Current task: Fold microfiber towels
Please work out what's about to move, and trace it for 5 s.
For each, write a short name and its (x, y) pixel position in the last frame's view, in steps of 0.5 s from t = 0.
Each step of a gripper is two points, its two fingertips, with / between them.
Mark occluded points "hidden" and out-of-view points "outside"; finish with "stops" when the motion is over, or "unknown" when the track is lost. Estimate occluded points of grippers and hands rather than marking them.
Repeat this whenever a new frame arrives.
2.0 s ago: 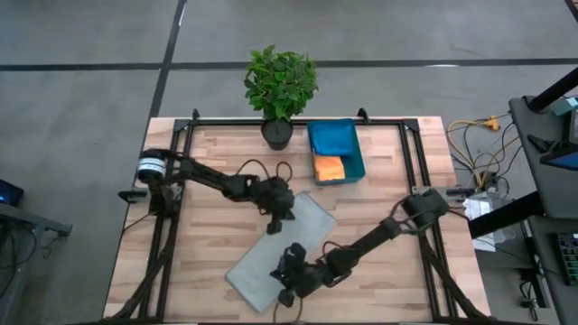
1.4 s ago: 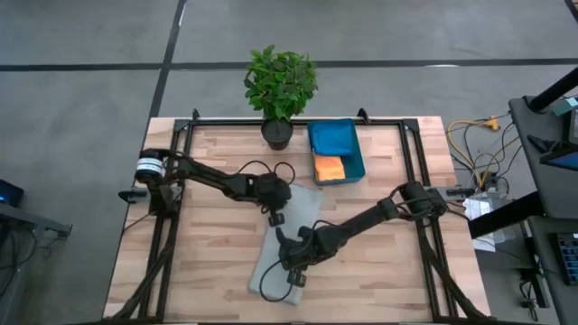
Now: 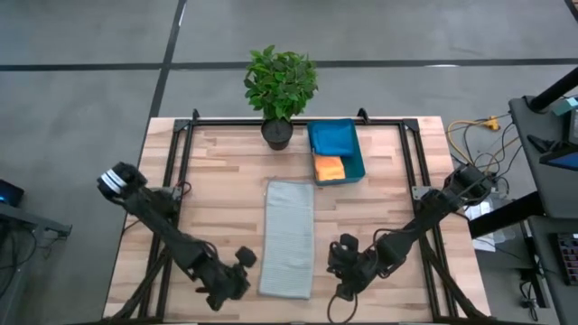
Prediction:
gray microfiber towel: (288, 239) (288, 241) (289, 243) (289, 244) (288, 245) (288, 245) (290, 249) (292, 253) (294, 257) stops
robot's left gripper: (250, 283)/(248, 285) (261, 284)/(253, 295) (262, 284)/(257, 292) (261, 289)/(261, 289) (261, 288)/(261, 288) (261, 288)/(261, 288) (261, 293)/(261, 293) (262, 293)/(262, 293) (268, 306)/(268, 306) (274, 309)/(269, 320) (274, 309)/(269, 323)
robot's right gripper: (327, 269)/(327, 269) (325, 273)/(325, 273) (324, 275)/(324, 275) (317, 275)/(317, 275) (317, 296)/(313, 286) (311, 299)/(307, 292) (311, 299)/(311, 299) (311, 301)/(311, 301) (313, 299)/(313, 299) (314, 298)/(314, 298) (311, 293)/(311, 293)

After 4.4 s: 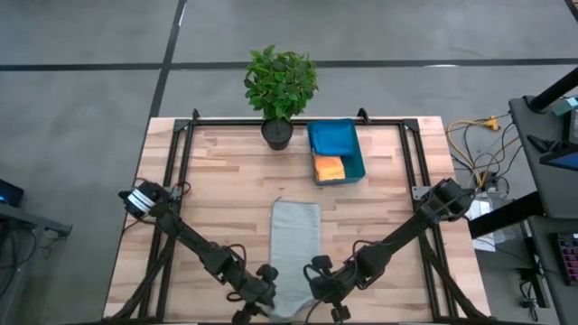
gray microfiber towel: (294, 258) (294, 258) (294, 256) (294, 254) (294, 254) (295, 253) (295, 251) (297, 244) (298, 240) (297, 233) (297, 231)
robot's left gripper: (272, 308)/(268, 316) (274, 311)/(267, 323) (275, 308)/(270, 321) (278, 297)/(276, 311) (275, 304)/(275, 308) (271, 308)/(271, 308) (272, 274)/(272, 274) (277, 233)/(277, 233) (277, 217)/(277, 217) (276, 197)/(277, 201) (278, 218)/(275, 229)
robot's right gripper: (314, 298)/(314, 298) (312, 295)/(312, 295) (311, 291)/(311, 291) (310, 288)/(310, 287) (312, 287)/(312, 287) (314, 297)/(314, 297) (320, 275)/(320, 275) (320, 239)/(320, 239) (317, 223)/(317, 223) (315, 205)/(317, 201) (315, 236)/(315, 224)

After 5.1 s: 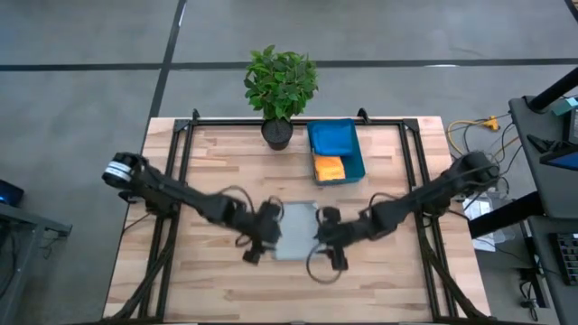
gray microfiber towel: (297, 231) (296, 232) (293, 254) (292, 262) (293, 255) (293, 235) (291, 224) (292, 224) (292, 221) stops
robot's left gripper: (280, 235)/(275, 246) (280, 251)/(279, 262) (271, 260)/(271, 261) (271, 262)/(271, 263) (273, 246)/(273, 247) (274, 227)/(274, 228) (273, 207)/(274, 212) (273, 215)/(271, 226) (279, 212)/(277, 220) (271, 203)/(270, 211) (269, 215)/(273, 221)
robot's right gripper: (315, 250)/(314, 238) (318, 259)/(316, 248) (316, 265)/(316, 265) (315, 276)/(315, 276) (314, 260)/(314, 260) (316, 241)/(317, 238) (312, 224)/(316, 217) (301, 236)/(305, 226) (297, 235)/(304, 222) (303, 234)/(312, 222) (296, 253)/(304, 245)

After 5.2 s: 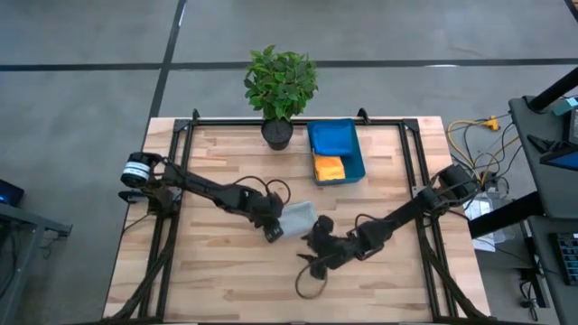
gray microfiber towel: (295, 220) (295, 220) (295, 220) (295, 218) (295, 224) (315, 207) (319, 191) (313, 176) (292, 174) (310, 151) (320, 140)
robot's left gripper: (274, 219)/(278, 226) (273, 221)/(277, 228) (276, 221)/(280, 228) (276, 221)/(280, 228) (281, 217)/(283, 224) (269, 200)/(270, 207) (273, 209)/(274, 216) (276, 217)/(277, 224) (276, 216)/(277, 223) (275, 220)/(275, 228) (274, 221)/(274, 229)
robot's right gripper: (297, 254)/(301, 239) (312, 230)/(310, 217) (316, 234)/(313, 222) (305, 227)/(301, 218) (305, 223)/(305, 223) (323, 203)/(323, 203) (330, 181)/(330, 181) (318, 168)/(318, 167) (299, 168)/(299, 168) (317, 146)/(318, 147) (325, 135)/(325, 135)

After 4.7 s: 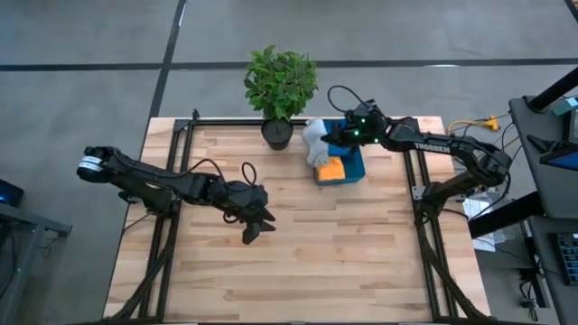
gray microfiber towel: (317, 142) (322, 142) (322, 151) (322, 150) (323, 149) (324, 136) (320, 117) (320, 117) (322, 128) (331, 153) (330, 168)
potted green plant: (280, 94) (280, 94) (280, 94) (280, 94) (280, 94) (280, 94) (279, 90) (280, 85) (288, 85) stops
robot's left gripper: (274, 221)/(274, 229) (274, 221)/(274, 229) (274, 219)/(275, 227) (275, 218)/(275, 226) (276, 217)/(276, 225) (275, 218)/(275, 226) (275, 219)/(276, 227) (275, 222)/(276, 230) (280, 221)/(280, 229) (296, 200)/(296, 210) (322, 187)/(324, 198)
robot's right gripper: (321, 139)/(321, 139) (326, 145)/(326, 145) (324, 156)/(324, 156) (339, 137)/(339, 137) (344, 134)/(344, 133) (343, 128)/(343, 127) (339, 106)/(339, 105) (336, 102)/(336, 102) (340, 122)/(340, 122) (350, 144)/(350, 143) (340, 177)/(340, 176)

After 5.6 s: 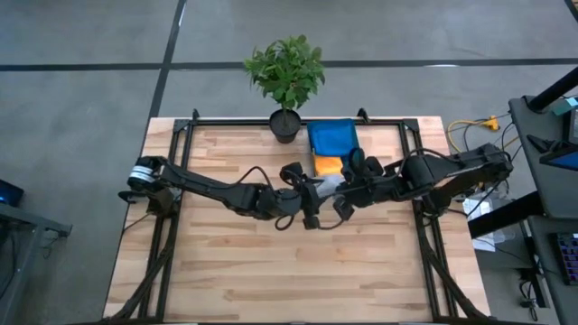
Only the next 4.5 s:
gray microfiber towel: (329, 186) (330, 200) (329, 203) (324, 191) (319, 180) (326, 168) (333, 157) (336, 148) stops
robot's left gripper: (323, 180)/(328, 194) (316, 180)/(320, 191) (314, 197)/(314, 198) (313, 163)/(313, 165) (305, 167)/(305, 168) (313, 161)/(314, 162) (320, 147)/(321, 148) (336, 135)/(336, 136) (328, 144)/(328, 145) (325, 151)/(325, 155)
robot's right gripper: (336, 187)/(336, 187) (338, 202)/(339, 202) (344, 202)/(344, 202) (326, 185)/(327, 185) (312, 186)/(312, 186) (329, 173)/(330, 173) (343, 160)/(343, 160) (359, 141)/(359, 141) (355, 142)/(355, 142) (347, 151)/(347, 151)

